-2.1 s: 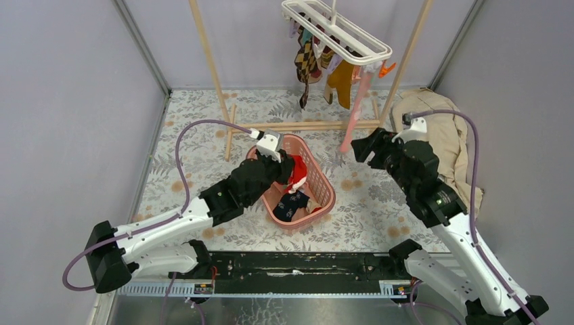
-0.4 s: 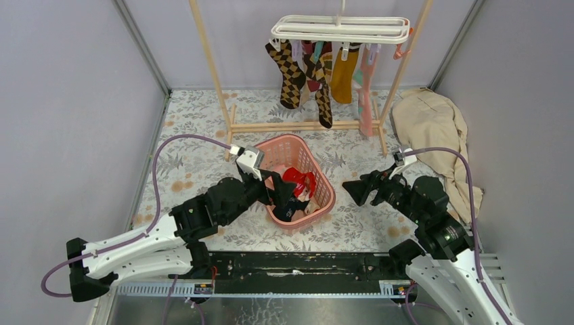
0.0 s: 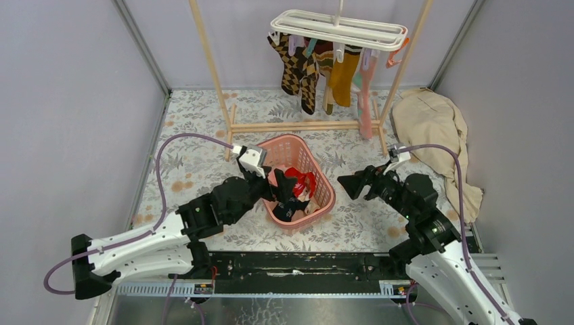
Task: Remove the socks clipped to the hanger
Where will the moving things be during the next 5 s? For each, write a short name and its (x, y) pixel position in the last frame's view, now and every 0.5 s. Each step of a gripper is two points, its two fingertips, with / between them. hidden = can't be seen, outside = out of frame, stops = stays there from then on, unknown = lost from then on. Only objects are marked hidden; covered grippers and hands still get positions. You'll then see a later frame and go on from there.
brown argyle sock: (309, 81) (315, 83) (307, 83) (309, 82) (311, 81) (314, 80) (314, 82) (312, 83) (310, 84) (309, 85) (319, 95)
dark argyle sock: (287, 66) (298, 61) (299, 63) (295, 64) (292, 65) (289, 66) (293, 64) (294, 63) (292, 64) (289, 66) (289, 68)
robot's left gripper: (273, 170)/(298, 179) (280, 173)/(304, 183) (283, 177)/(307, 187) (280, 181)/(303, 190) (280, 180)/(303, 189) (281, 174)/(304, 183) (273, 170)/(297, 177) (267, 168)/(291, 174) (273, 162)/(298, 168) (272, 161)/(297, 167) (276, 144)/(303, 151)
robot's right gripper: (338, 177)/(354, 173) (342, 174)/(360, 170) (344, 175)/(364, 173) (350, 144)/(371, 149) (363, 122)/(383, 127) (380, 99)/(399, 106) (375, 89)/(389, 95) (324, 121)/(335, 122) (306, 113)/(321, 111) (308, 98)/(309, 98) (318, 110)/(318, 110)

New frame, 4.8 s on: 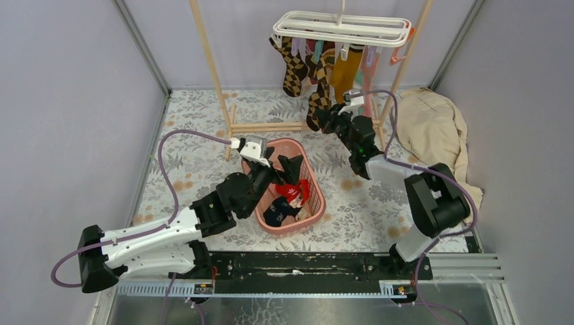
brown argyle sock: (319, 93) (319, 99) (315, 106) (312, 108) (311, 108) (308, 106) (303, 105) (298, 103) (293, 102) (291, 103) (288, 103)
robot's left gripper: (275, 149)/(302, 156) (270, 137)/(296, 143) (276, 131)/(297, 140) (283, 130)/(300, 139) (288, 130)/(291, 132) (281, 125)/(283, 126) (276, 120)/(285, 128) (284, 125)/(289, 132) (286, 129)/(286, 130) (280, 129)/(280, 129) (280, 132)/(280, 132)
robot's right gripper: (316, 110)/(317, 110) (316, 110)/(317, 110) (309, 124)/(309, 124) (304, 127)/(304, 127) (303, 127)/(303, 127) (302, 128)/(303, 127) (301, 123)/(301, 123) (294, 125)/(294, 125) (291, 128)/(292, 127) (300, 109)/(308, 105) (300, 80)/(311, 78)

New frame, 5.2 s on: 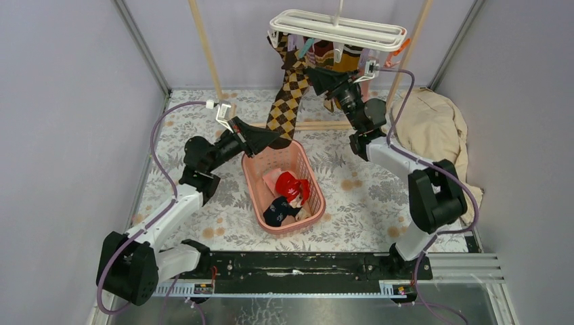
brown argyle sock: (287, 102) (287, 102) (289, 103) (290, 104) (291, 105) (282, 139) (282, 141) (284, 159) (286, 178) (288, 197) (288, 198)
pink sock with green patches: (365, 95) (364, 95) (364, 96) (365, 98) (367, 101) (366, 94) (358, 99) (357, 102) (357, 105) (356, 108) (362, 98)
dark argyle sock: (287, 66) (288, 66) (288, 66) (288, 67) (290, 69) (291, 74) (282, 65) (286, 62) (292, 59) (297, 56) (289, 66)
maroon striped sock: (318, 65) (315, 65) (315, 65) (316, 67) (318, 69) (313, 69) (299, 68) (304, 66) (310, 64) (315, 61) (308, 67)
robot's left gripper: (279, 130)/(279, 130) (280, 130)/(281, 130) (281, 132)/(281, 132) (283, 133)/(283, 133) (283, 133)/(283, 133) (283, 134)/(283, 134) (282, 134)/(282, 134) (290, 155)/(290, 155) (291, 185)/(295, 186) (271, 174)/(292, 178) (270, 170)/(289, 174)
robot's right gripper: (309, 67)/(317, 67) (310, 54)/(314, 53) (314, 52)/(315, 50) (306, 47)/(311, 45) (303, 40)/(307, 39) (304, 38)/(305, 37) (302, 71)/(310, 71) (319, 118)/(328, 117) (327, 160)/(340, 159) (331, 159)/(349, 161) (359, 114)/(376, 124)

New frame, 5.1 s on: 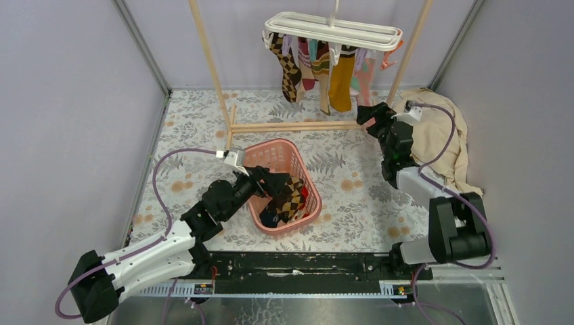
white clip hanger: (334, 32) (334, 31) (335, 31) (344, 32) (339, 32) (335, 32) (333, 32) (333, 32) (330, 31) (324, 31) (321, 32)
pink sock with green patches: (364, 95) (362, 94) (365, 98) (363, 99) (349, 102) (336, 104) (333, 104) (329, 105) (300, 98) (278, 95) (278, 99)
dark argyle sock: (287, 69) (284, 66) (291, 66) (305, 70) (295, 67) (293, 65) (308, 60) (322, 59) hidden hidden hidden
mustard yellow sock: (341, 81) (337, 80) (339, 83) (348, 76) (340, 75) (335, 76) hidden (332, 79) (333, 89) (331, 95) (334, 99)
maroon striped sock: (306, 68) (305, 64) (309, 65) (325, 66) (315, 65) (314, 65) (320, 59) (327, 56) (326, 50) (329, 43) (334, 43)
robot's left gripper: (270, 169)/(289, 174) (272, 168)/(290, 173) (274, 169)/(293, 174) (278, 163)/(298, 167) (297, 149)/(318, 157) (314, 134)/(334, 144) (329, 134)/(332, 135) (308, 120)/(308, 120) (276, 107)/(276, 107) (247, 101)/(247, 101) (249, 103)/(250, 103)
robot's right gripper: (360, 106)/(376, 117) (352, 85)/(369, 91) (360, 87)/(361, 87) (357, 89)/(358, 89) (327, 105)/(328, 105) (319, 107)/(320, 107) (316, 110)/(317, 110) (314, 117)/(317, 116) (320, 132)/(326, 131) (330, 128)/(339, 127) (336, 90)/(346, 90)

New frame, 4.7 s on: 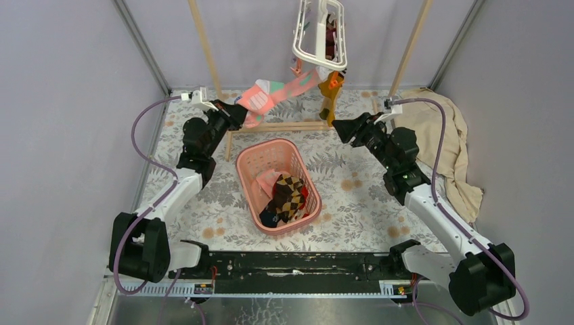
pink sock with green patches: (274, 95) (280, 101) (288, 108) (297, 115) stops
mustard yellow sock: (330, 96) (335, 101) (338, 103) (338, 105) (337, 104) (334, 101) (333, 100) (332, 99) (333, 99) stops
maroon striped sock: (331, 41) (335, 44) (336, 44) (335, 43) (335, 42) (335, 40) (335, 39) (335, 38) (339, 47) (344, 59) (340, 49)
robot's left gripper: (246, 101)/(247, 101) (251, 104)/(251, 104) (270, 115)/(271, 115) (275, 120)/(276, 120) (276, 121)/(277, 121) (278, 122)/(279, 122) (277, 123)/(278, 123) (279, 125)/(280, 125) stops
robot's right gripper: (333, 121)/(343, 120) (339, 80)/(349, 81) (337, 67)/(347, 68) (334, 62)/(348, 62) (333, 59)/(347, 60) (330, 59)/(343, 60) (331, 54)/(343, 54) (330, 56)/(337, 57) (327, 54)/(339, 55) (331, 52)/(345, 52) (335, 59)/(354, 60)

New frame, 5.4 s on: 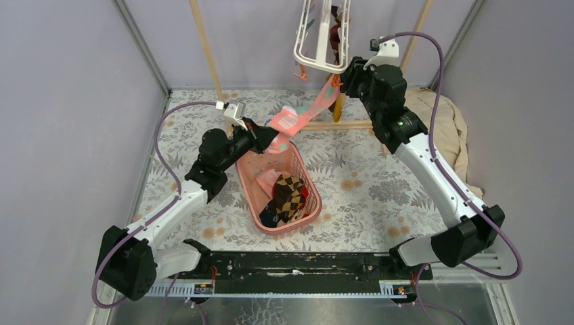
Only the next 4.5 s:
robot's left gripper: (278, 128)/(279, 128) (280, 128)/(280, 128) (282, 130)/(283, 130) (279, 128)/(279, 128) (279, 129)/(279, 129) (282, 130)/(283, 131) (287, 132)/(287, 132) (289, 133)/(289, 133) stops
robot's right gripper: (341, 71)/(354, 72) (342, 58)/(357, 59) (347, 57)/(347, 57) (338, 58)/(351, 59) (358, 70)/(373, 71) (345, 70)/(358, 71) (340, 66)/(354, 66) (336, 59)/(352, 59) (330, 61)/(345, 60) (328, 65)/(343, 64)

